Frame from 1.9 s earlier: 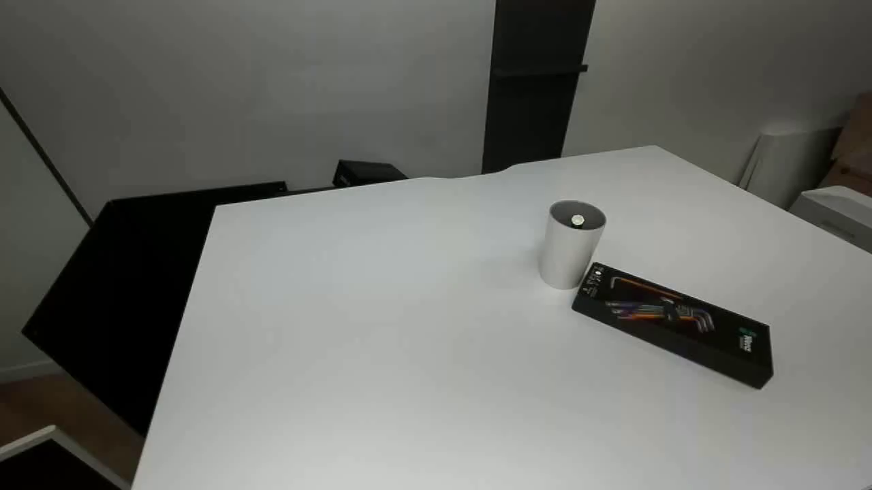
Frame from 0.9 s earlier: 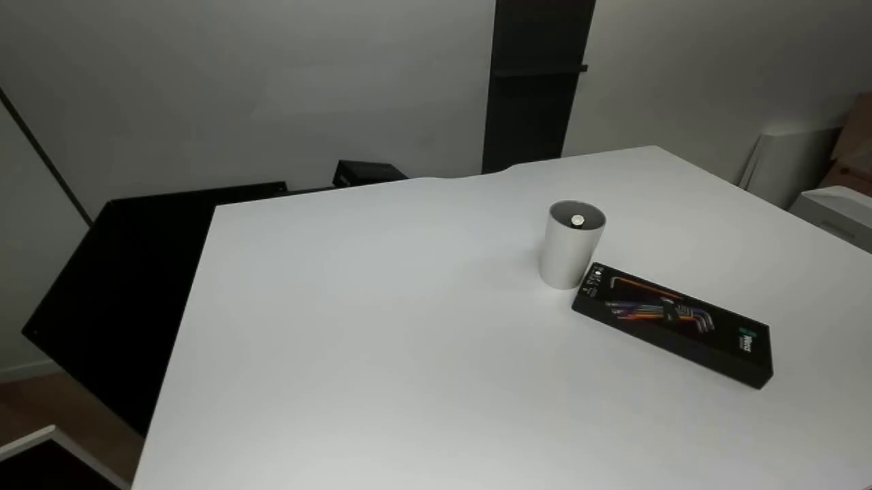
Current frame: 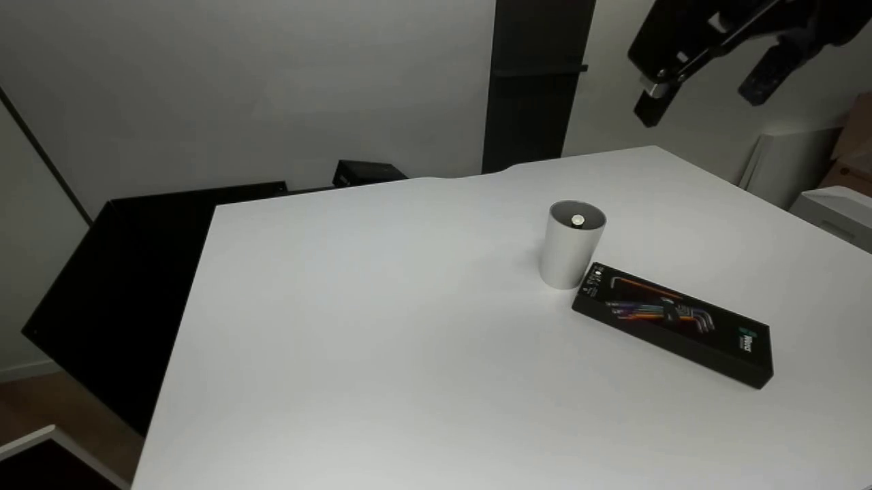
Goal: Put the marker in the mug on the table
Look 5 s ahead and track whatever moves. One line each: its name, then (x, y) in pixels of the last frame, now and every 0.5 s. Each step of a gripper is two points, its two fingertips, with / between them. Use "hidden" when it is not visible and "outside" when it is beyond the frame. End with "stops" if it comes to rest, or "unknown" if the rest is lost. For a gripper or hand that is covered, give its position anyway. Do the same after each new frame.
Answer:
black two-finger gripper: (644, 121)/(751, 99) (622, 148)/(717, 126) (609, 179)/(689, 156) (592, 201)/(666, 180) (583, 181)/(655, 163) (574, 161)/(645, 147) (569, 177)/(637, 165) (563, 197)/(628, 185) (557, 214)/(620, 203) (554, 215)/(617, 207) (550, 220)/(614, 214)

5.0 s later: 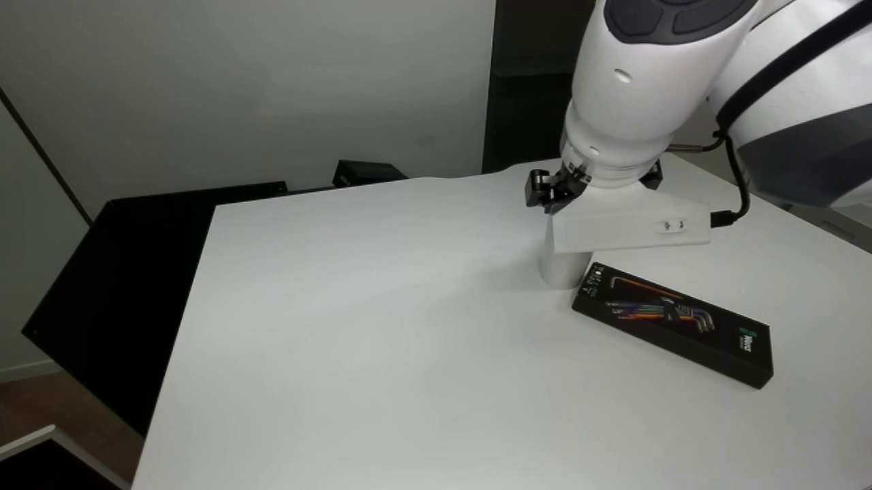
black marker with white ends: hidden hidden hidden hidden hidden hidden (567, 197) (565, 165) (547, 137) (522, 162) (500, 248)
black two-finger gripper: (550, 220)/(614, 214) (549, 221)/(613, 216) (550, 224)/(610, 220) (561, 227)/(596, 224) (569, 218)/(584, 216) (568, 194)/(583, 192) (567, 170)/(582, 168) (564, 128)/(580, 127) (546, 94)/(563, 92) (516, 116)/(535, 114) (492, 211)/(510, 209)

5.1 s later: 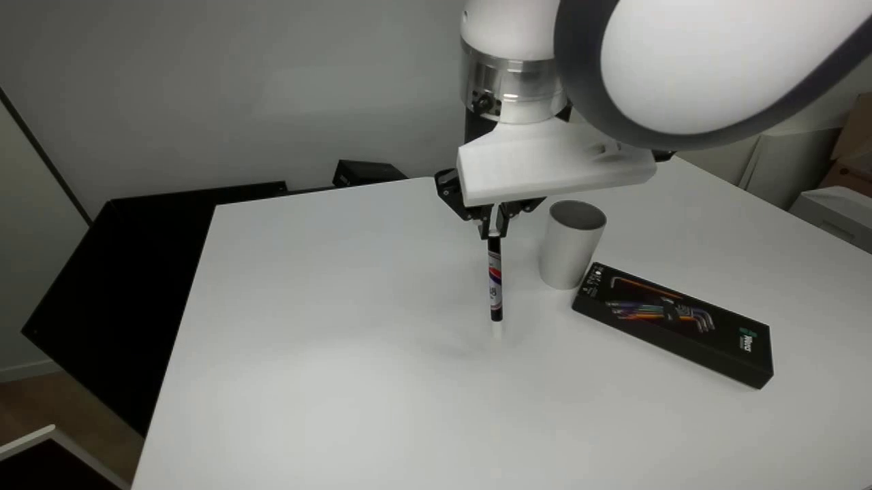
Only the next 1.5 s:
black marker with white ends: (495, 271) (512, 310) (523, 324) (522, 328)
black two-finger gripper: (485, 237)/(503, 234) (499, 275)/(519, 273) (507, 286)/(529, 283) (504, 287)/(531, 283)

